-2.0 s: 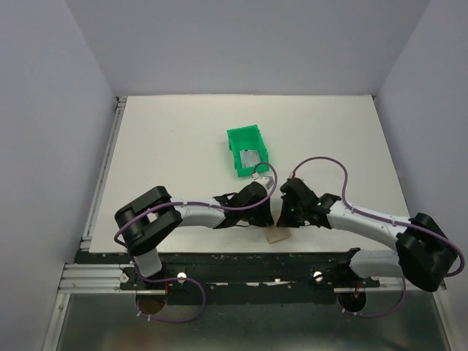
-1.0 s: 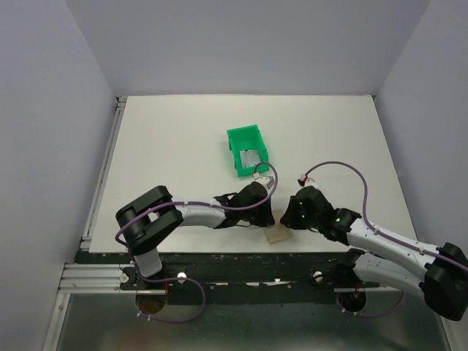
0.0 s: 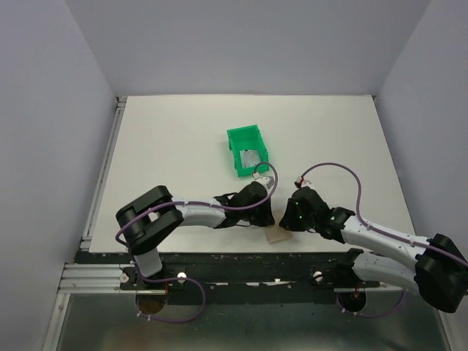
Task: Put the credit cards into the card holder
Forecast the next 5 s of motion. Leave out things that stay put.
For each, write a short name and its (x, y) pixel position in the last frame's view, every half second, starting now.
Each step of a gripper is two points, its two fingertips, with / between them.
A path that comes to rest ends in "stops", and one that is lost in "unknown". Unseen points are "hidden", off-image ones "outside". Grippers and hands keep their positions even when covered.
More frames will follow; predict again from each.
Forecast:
robot's right gripper: (281, 223)/(283, 223) (281, 222)/(281, 222) (281, 221)/(281, 221) (281, 222)/(281, 222) (281, 224)/(281, 224) (282, 225)/(282, 225) (282, 226)/(282, 226) (291, 236)/(294, 237) (293, 230)/(295, 231) (285, 231)/(287, 231) (285, 226)/(287, 227)

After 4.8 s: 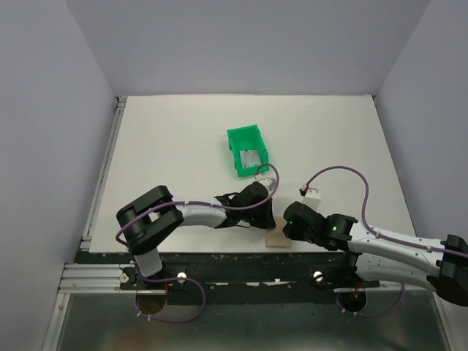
tan card holder: (278, 232) (278, 232) (278, 232) (278, 232) (278, 232) (278, 232) (278, 232) (278, 232) (278, 232) (275, 231) (263, 231)
robot's left gripper: (275, 225)/(275, 225) (275, 225)/(275, 225) (275, 225)/(275, 225) (274, 225)/(274, 225) (274, 225)/(274, 225) (274, 225)/(274, 225) (274, 225)/(274, 225) (274, 225)/(274, 225) (274, 225)/(274, 225) (272, 225)/(272, 225) (257, 217)/(257, 217)
robot's right gripper: (285, 228)/(287, 229) (284, 227)/(286, 227) (284, 229)/(286, 229) (283, 229)/(285, 229) (283, 228)/(283, 228) (283, 228)/(283, 228) (283, 229)/(283, 229) (284, 230)/(284, 230) (283, 232)/(283, 232) (280, 231)/(280, 231) (258, 228)/(258, 228)

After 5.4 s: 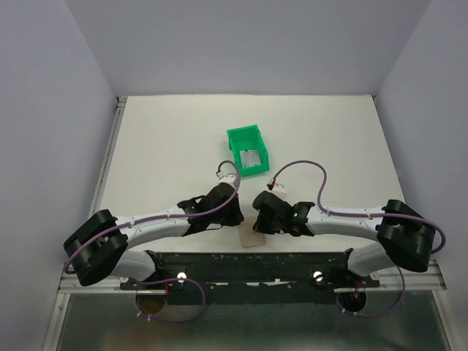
robot's left gripper: (243, 217)/(243, 217) (248, 216)/(248, 216) (253, 228)/(253, 228) (253, 232)/(253, 232) stops
robot's right gripper: (254, 228)/(254, 228) (262, 226)/(266, 226) (262, 223)/(262, 223) (259, 226)/(259, 226) (259, 227)/(259, 227) (259, 228)/(259, 228) (259, 229)/(259, 229) (259, 228)/(259, 228) (261, 228)/(261, 228) (262, 220)/(262, 220) (262, 229)/(262, 229)

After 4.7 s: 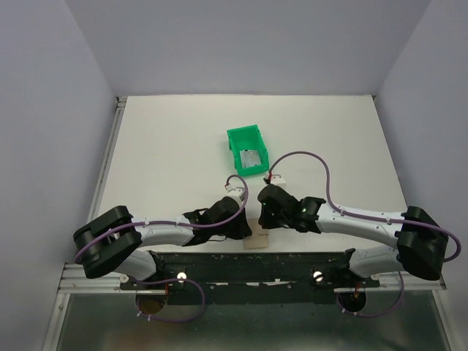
robot's left gripper: (251, 232)/(251, 232) (251, 232)/(251, 232) (252, 232)/(252, 232) (251, 232)/(251, 232) (252, 232)/(252, 232) (252, 232)/(252, 232) (252, 232)/(252, 232) (252, 232)/(252, 232) (252, 232)/(252, 232) (252, 232)/(252, 232) (252, 209)/(252, 209)
robot's right gripper: (260, 221)/(260, 221) (262, 231)/(263, 231) (260, 229)/(261, 229) (260, 230)/(261, 230) (258, 230)/(260, 230) (259, 230)/(259, 230) (261, 232)/(261, 232) (261, 233)/(261, 233) (261, 234)/(261, 234) (264, 233)/(264, 233) (269, 208)/(275, 208)

